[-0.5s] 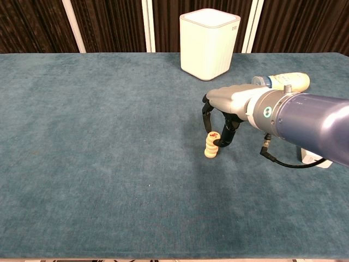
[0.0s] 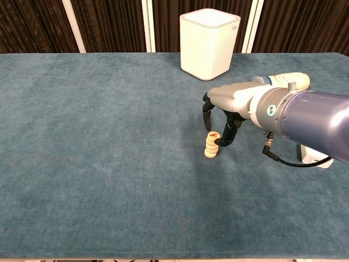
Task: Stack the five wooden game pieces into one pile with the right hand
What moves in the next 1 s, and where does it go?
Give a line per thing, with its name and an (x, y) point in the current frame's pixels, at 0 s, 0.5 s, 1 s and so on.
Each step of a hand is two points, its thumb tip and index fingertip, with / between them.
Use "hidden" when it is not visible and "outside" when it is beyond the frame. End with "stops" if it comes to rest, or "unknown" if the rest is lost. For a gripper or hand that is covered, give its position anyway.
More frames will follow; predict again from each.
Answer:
right hand: (216, 142)/(209, 129) (245, 100)/(221, 62) outside

